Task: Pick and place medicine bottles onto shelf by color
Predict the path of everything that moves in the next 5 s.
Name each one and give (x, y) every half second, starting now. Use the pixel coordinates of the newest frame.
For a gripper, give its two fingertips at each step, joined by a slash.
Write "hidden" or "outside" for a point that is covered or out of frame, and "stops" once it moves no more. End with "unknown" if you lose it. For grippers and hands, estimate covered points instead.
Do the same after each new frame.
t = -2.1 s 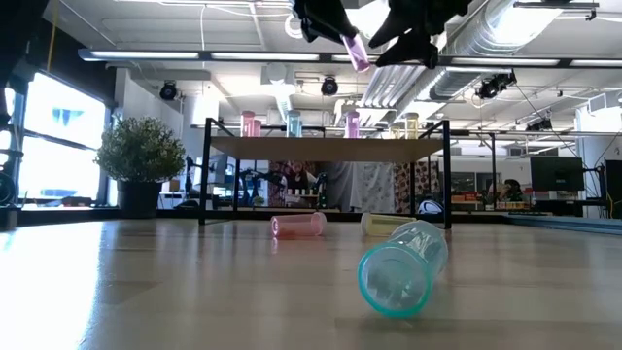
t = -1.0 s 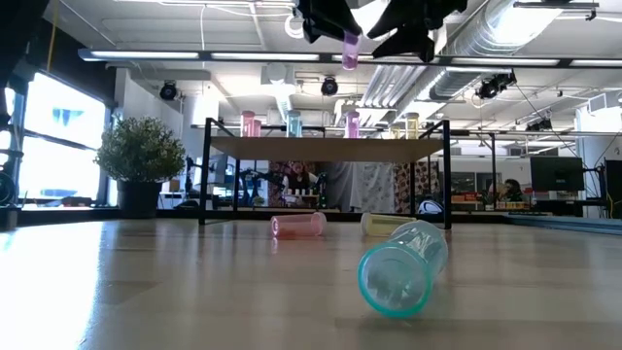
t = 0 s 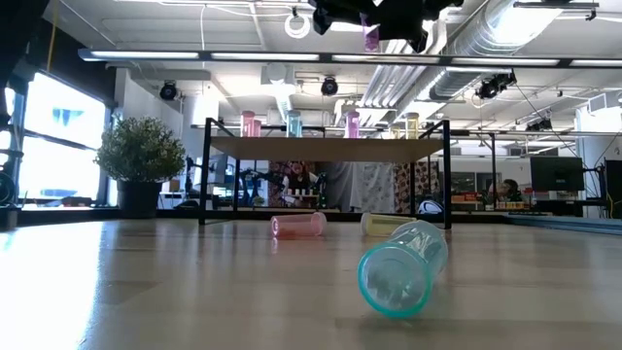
purple medicine bottle: (370, 32) (370, 32) (370, 32) (376, 40) (408, 19) (414, 35) (390, 52) (368, 72) (358, 92) (352, 108) (354, 114)
robot's left gripper: (373, 23)/(375, 17) (372, 24)/(374, 18) (372, 25)/(374, 18) (366, 29)/(373, 12) (336, 9)/outside outside outside (286, 4)/outside (281, 19)/outside stops
robot's right gripper: (366, 26)/(367, 38) (366, 29)/(367, 36) (367, 30)/(368, 38) (373, 41)/(375, 48) (401, 26)/(404, 31) (409, 43)/(414, 49) (383, 54)/(387, 60) (358, 74)/(363, 77) (349, 111)/(355, 113) (345, 112)/(351, 114) (350, 120)/(356, 123)

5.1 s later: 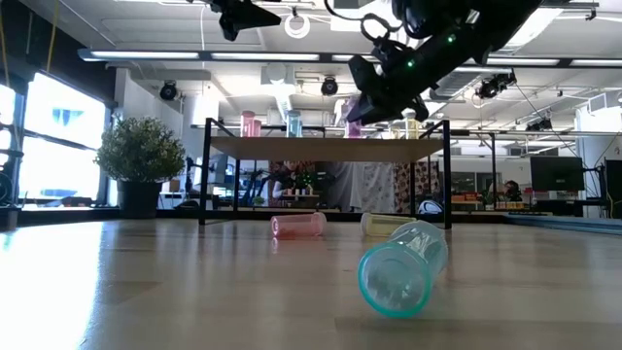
robot's left gripper: (281, 19)/(282, 1) (281, 19)/(282, 1) (281, 19)/(282, 1) (281, 19)/(282, 1) (281, 19)/(282, 1) (281, 20)/(282, 2) (273, 36)/(273, 18) (268, 45)/(269, 20) (272, 85)/(276, 64) (300, 140)/(308, 129) (292, 209)/(301, 211)
robot's right gripper: (349, 121)/(355, 123) (349, 126)/(355, 128) (348, 125)/(356, 129) (348, 125)/(360, 130) (351, 123)/(362, 128) (355, 113)/(367, 119) (358, 77)/(369, 90) (403, 92)/(411, 104) (420, 83)/(427, 94) (428, 51)/(434, 64) (430, 52)/(436, 65)

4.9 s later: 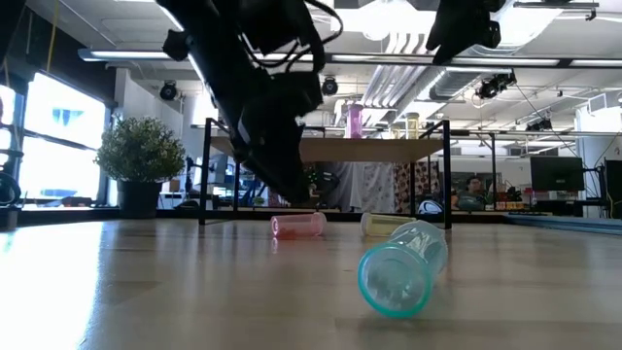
pink medicine bottle: (298, 226) (297, 226) (295, 225) (300, 185) (298, 86) (272, 12) (254, 0) hidden hidden hidden (252, 0)
robot's left gripper: (294, 202)/(303, 203) (284, 225)/(293, 230) (285, 237)/(291, 240) (293, 209)/(295, 208) (306, 92)/(308, 85) (277, 15)/(279, 5) outside outside outside stops
robot's right gripper: (430, 52)/(436, 65) (430, 52)/(436, 65) (430, 52)/(436, 65) (417, 41)/(424, 56) outside/(382, 16) outside outside outside outside outside outside

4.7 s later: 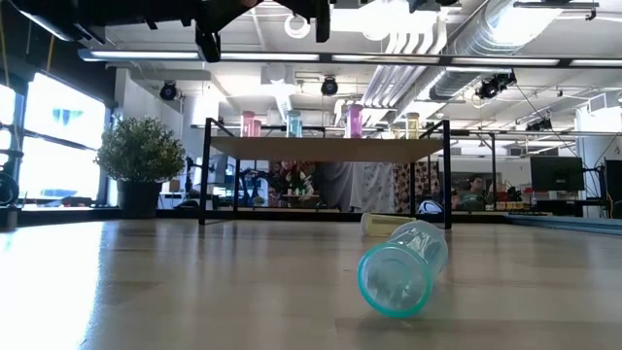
pink medicine bottle: hidden (252, 0) (253, 1) (254, 1) (255, 3) (257, 7) (260, 16) (260, 24) (244, 77) (240, 107) (242, 115)
robot's left gripper: outside outside (264, 2)/outside (264, 4)/outside (265, 9)/outside (265, 17)/outside (249, 36)/(249, 9) (223, 26)/(224, 1) (211, 34)/(217, 14) (211, 39)/(217, 21) (211, 39)/(217, 21)
robot's right gripper: outside outside outside outside outside outside (256, 1)/(259, 14) (253, 9)/(258, 18) (233, 63)/(240, 69) (232, 93)/(239, 97) (233, 104)/(240, 108)

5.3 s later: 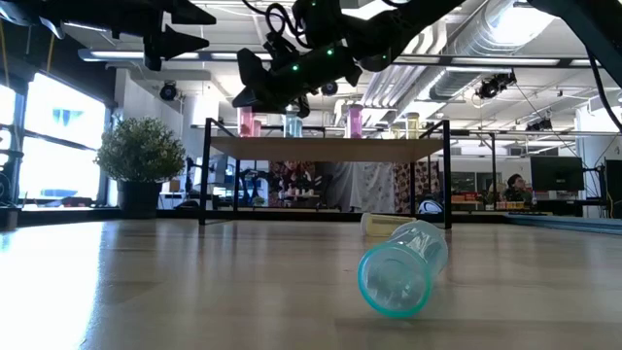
robot's left gripper: (211, 39)/(217, 21) (211, 39)/(217, 21) (211, 39)/(217, 21) (211, 39)/(217, 21) (212, 40)/(217, 22) (212, 43)/(218, 26) (211, 50)/(217, 35) stops
robot's right gripper: (233, 103)/(240, 107) (235, 108)/(243, 112) (236, 110)/(247, 115) (237, 109)/(250, 114) (235, 93)/(248, 100) (250, 71)/(262, 78) (256, 99)/(263, 102) (258, 118)/(258, 118) (257, 117)/(257, 117) (255, 117)/(255, 117) (254, 112)/(254, 112)

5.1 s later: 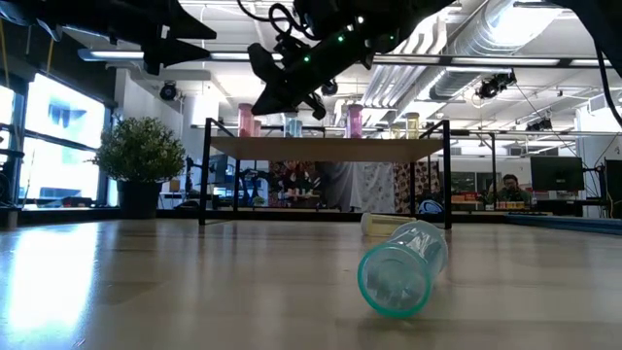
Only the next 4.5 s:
robot's left gripper: (211, 50)/(217, 36) (211, 51)/(217, 37) (216, 40)/(220, 24) (238, 30)/(246, 7) (260, 2)/outside (285, 12)/outside (289, 64)/(332, 9) (305, 146)/(367, 84) (335, 233)/(409, 190) (343, 263)/(411, 239)
robot's right gripper: (253, 112)/(253, 112) (257, 108)/(257, 108) (286, 48)/(286, 48) (335, 16)/(335, 16) (367, 22)/(367, 22) (377, 33)/(377, 33) (383, 39)/(383, 40) (390, 45)/(390, 45) (388, 53)/(388, 53) (389, 58)/(389, 58)

